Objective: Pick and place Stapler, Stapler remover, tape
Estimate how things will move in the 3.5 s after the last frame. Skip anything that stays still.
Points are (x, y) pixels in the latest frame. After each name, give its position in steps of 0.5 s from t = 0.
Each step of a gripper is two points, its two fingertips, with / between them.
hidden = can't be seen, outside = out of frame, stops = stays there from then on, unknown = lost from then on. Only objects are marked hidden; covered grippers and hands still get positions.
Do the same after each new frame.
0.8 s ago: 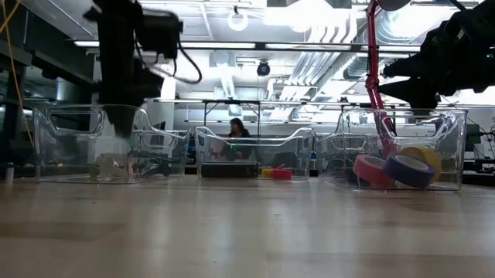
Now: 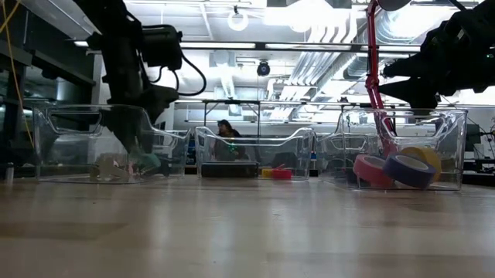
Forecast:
teal stapler: (144, 158) (139, 163) (132, 170) stops
robot's left gripper: (134, 156)/(145, 153) (133, 155)/(153, 147) (155, 102)/(169, 88) (145, 51)/(148, 30) (122, 44)/(111, 23) (129, 37)/(116, 17) (134, 66)/(131, 53) (134, 80)/(130, 69)

